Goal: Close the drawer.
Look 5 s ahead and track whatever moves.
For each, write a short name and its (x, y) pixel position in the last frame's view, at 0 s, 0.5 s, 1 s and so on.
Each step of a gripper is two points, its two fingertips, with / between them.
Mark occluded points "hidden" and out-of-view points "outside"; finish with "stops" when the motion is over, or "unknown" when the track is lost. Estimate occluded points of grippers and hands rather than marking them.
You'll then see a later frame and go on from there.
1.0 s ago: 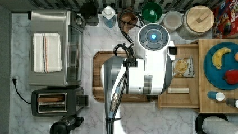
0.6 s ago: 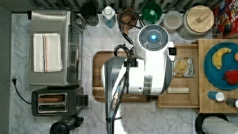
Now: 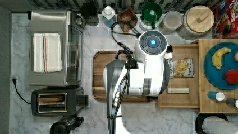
wooden drawer with black handle: (177, 76) (177, 76) (177, 76) (177, 76) (177, 76) (177, 76) (181, 76) (191, 76) (201, 76) (208, 76) (212, 76)
gripper: (147, 68)/(135, 61) (144, 70)/(127, 68) (134, 65)/(128, 65) (127, 71)/(124, 71) (132, 77)/(129, 78) (140, 79)/(137, 79) (148, 79)/(145, 80) (155, 79)/(152, 80) (166, 77)/(163, 78) (179, 77)/(176, 78) (183, 77)/(181, 77)

